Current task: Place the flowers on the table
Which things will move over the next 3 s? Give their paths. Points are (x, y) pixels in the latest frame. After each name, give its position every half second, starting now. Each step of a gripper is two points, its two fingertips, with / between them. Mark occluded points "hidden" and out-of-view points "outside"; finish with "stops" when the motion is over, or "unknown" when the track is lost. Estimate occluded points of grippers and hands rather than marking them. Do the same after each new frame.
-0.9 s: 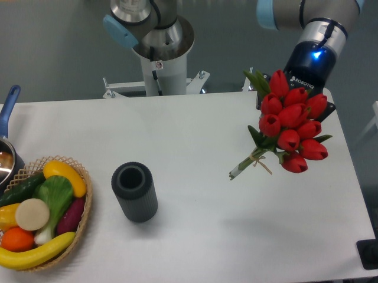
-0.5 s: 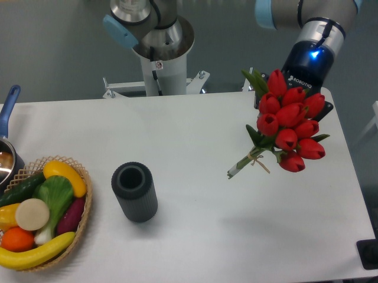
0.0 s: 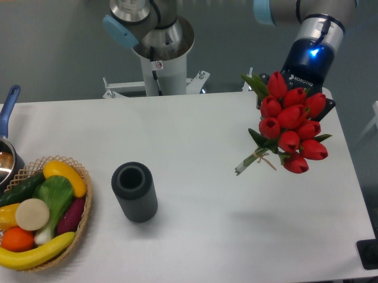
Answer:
red tulip bouquet: (286, 127) (276, 148) (262, 170) (249, 192) (238, 206) (233, 215) (234, 217)
gripper: (284, 145)/(260, 134) (287, 154)/(263, 147) (270, 169)/(248, 163) (264, 184)/(245, 179) (260, 198)/(244, 192) (255, 206)/(240, 199) (267, 207)/(237, 193)

